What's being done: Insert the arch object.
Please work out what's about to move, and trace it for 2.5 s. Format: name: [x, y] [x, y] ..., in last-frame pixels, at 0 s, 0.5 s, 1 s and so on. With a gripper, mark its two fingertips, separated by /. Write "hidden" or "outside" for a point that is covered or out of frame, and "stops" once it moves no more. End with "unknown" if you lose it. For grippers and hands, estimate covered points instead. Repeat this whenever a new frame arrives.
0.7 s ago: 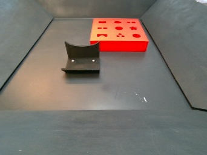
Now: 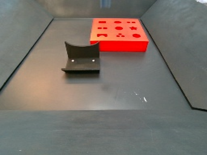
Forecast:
blue arch peg: [105, 3] [103, 13] [103, 19] [103, 22] [103, 25] [103, 33]
robot gripper: outside [96, 8]/[109, 8] [96, 15]/[109, 15] [96, 18]/[109, 18] [97, 21]/[109, 22] [97, 30]/[109, 30]

